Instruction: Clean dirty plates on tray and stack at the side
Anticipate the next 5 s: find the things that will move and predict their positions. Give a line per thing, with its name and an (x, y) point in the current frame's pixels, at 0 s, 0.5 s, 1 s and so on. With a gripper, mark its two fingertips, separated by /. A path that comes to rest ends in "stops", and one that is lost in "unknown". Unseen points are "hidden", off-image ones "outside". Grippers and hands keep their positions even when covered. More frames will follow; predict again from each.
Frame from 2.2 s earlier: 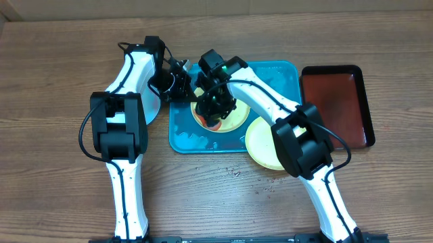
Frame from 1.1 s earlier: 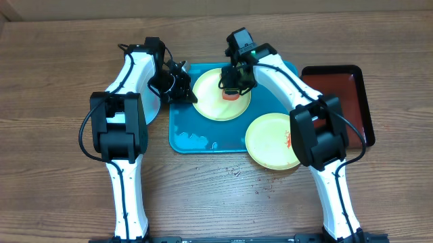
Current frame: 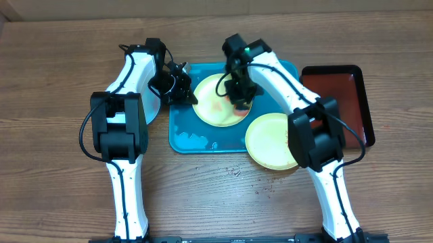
yellow plate: (223, 100) (222, 97) (222, 99) (214, 94) (205, 89) (199, 73) (188, 60) (188, 56) (187, 64) (185, 74) (128, 79)
red and dark green sponge: (239, 106) (226, 84) (244, 73) (261, 67) (277, 61) (282, 60) stops
robot's left gripper: (196, 103)/(196, 103) (196, 103)/(196, 102) (193, 100)/(202, 96) (201, 99)/(201, 99) (185, 92)/(185, 92) (164, 57)/(165, 57) (168, 59)/(169, 59) (170, 54)/(171, 54) (169, 53)/(169, 53) (152, 71)/(152, 71) (97, 91)/(97, 91)
robot's right gripper: (242, 102)/(242, 102) (224, 85)/(224, 85) (246, 73)/(246, 73) (279, 57)/(279, 57) (281, 62)/(281, 62) stops

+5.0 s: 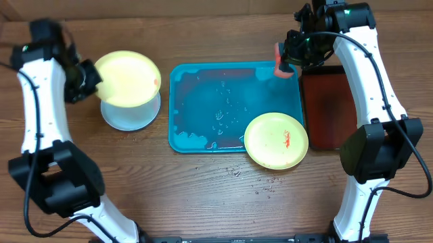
yellow plate: (128, 79) (122, 92) (128, 100) (130, 103) stops
yellow plate: (277, 141) (277, 141) (277, 141) (277, 141) (277, 141) (274, 138) (271, 132) (267, 126) (244, 109) (236, 103) (236, 103)
red and dark green sponge: (282, 60) (282, 60) (282, 61) (282, 61) (282, 61) (282, 61) (282, 61) (282, 61) (282, 61) (280, 63) (270, 76)
robot's left gripper: (97, 91)/(97, 91) (99, 108)/(99, 108) (99, 120)/(109, 111) (123, 100)/(136, 93) (220, 97)/(238, 97) (241, 125)/(256, 126) (245, 138)/(251, 138) (242, 128)/(242, 128) (208, 105)/(208, 105) stops
robot's right gripper: (283, 63)/(283, 63) (283, 63)/(283, 63) (283, 63)/(283, 63) (283, 63)/(283, 63) (283, 63)/(283, 63) (284, 64)/(284, 64) (283, 64)/(284, 64) (283, 64)/(284, 64) (283, 64)/(283, 64) (283, 64)/(283, 64) (267, 79)/(267, 79)

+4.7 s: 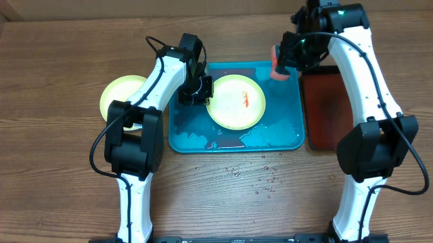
yellow plate: (236, 102) (236, 103) (236, 105) (233, 105) (239, 109) (238, 108) (236, 106) (237, 111) (243, 110) stops
red and dark green sponge: (278, 63) (265, 85) (252, 107) (239, 107) (235, 122) (229, 115) (222, 108) (221, 113) (253, 107) (249, 102) (233, 118)
robot's left gripper: (208, 103)/(208, 103) (208, 103)/(208, 103) (209, 105)/(209, 105) (206, 108)/(206, 108) (211, 109)/(211, 109) (210, 110)/(211, 110) (209, 111)/(209, 111) (209, 111)/(209, 111) (213, 112)/(213, 112) stops
robot's right gripper: (279, 66)/(279, 66) (254, 89)/(254, 89) (252, 104)/(252, 104) (235, 107)/(235, 107) (236, 122)/(236, 122) (254, 103)/(254, 103) (224, 100)/(224, 100) (222, 113)/(222, 113) (262, 105)/(262, 105) (246, 96)/(246, 96) (232, 125)/(232, 125)

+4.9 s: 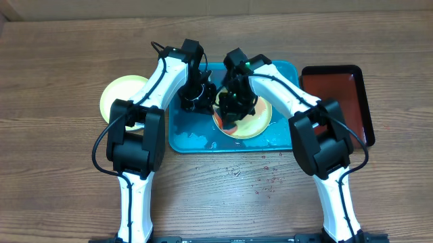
yellow plate: (242, 111) (243, 110) (241, 101) (240, 101) (240, 101) (242, 102) (238, 98) (212, 65) (202, 56) (193, 50) (184, 62)
red and dark green sponge: (226, 120) (259, 111) (248, 101) (230, 104) (250, 71) (281, 48) (283, 51) (285, 52) stops
robot's left gripper: (212, 113)/(212, 113) (212, 113)/(213, 113) (212, 113)/(212, 113) (207, 106)/(213, 105) (207, 102)/(214, 100) (216, 107)/(218, 107) (209, 105)/(209, 105) (172, 54)/(172, 54) (183, 55)/(183, 56) (175, 48)/(175, 48) (181, 57)/(181, 57)
robot's right gripper: (226, 123)/(226, 123) (261, 111)/(261, 111) (250, 96)/(250, 96) (229, 111)/(229, 111) (249, 69)/(249, 69) (282, 52)/(282, 52) (284, 54)/(284, 54) stops

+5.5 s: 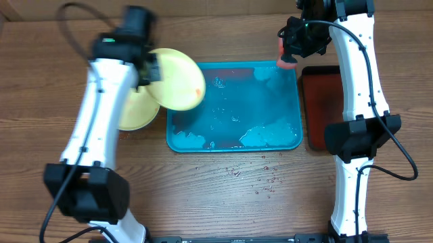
yellow plate: (175, 79) (133, 99) (128, 103) stops
red and dark green sponge: (286, 53) (286, 53) (286, 53) (293, 52) (318, 65) (330, 87) (331, 100) stops
robot's left gripper: (140, 78)/(140, 78) (97, 112)/(97, 112) (94, 118)/(104, 109) (119, 104)/(137, 97) (165, 80)/(188, 78) (167, 76)/(193, 75) stops
robot's right gripper: (287, 54)/(287, 54) (287, 54)/(287, 54) (287, 54)/(287, 54) (291, 53)/(291, 53) (323, 61)/(323, 61) (333, 94)/(333, 94) (331, 103)/(331, 103) (326, 95)/(335, 96) (338, 71)/(379, 79) (345, 109)/(391, 115) (349, 66)/(395, 68)

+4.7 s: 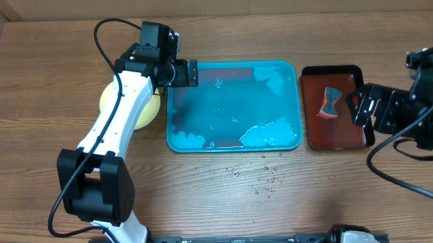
robot's left gripper: (164, 76)/(195, 74) (164, 76)/(195, 74) (164, 76)/(195, 74) (164, 76)/(195, 74) (164, 76)/(195, 74) (164, 77)/(195, 75) (132, 64)/(170, 66) (109, 122)/(147, 120) (117, 142)/(154, 142) stops
robot's right gripper: (346, 107)/(391, 113) (342, 76)/(386, 75) (309, 132)/(344, 125) (307, 141)/(341, 133) stops

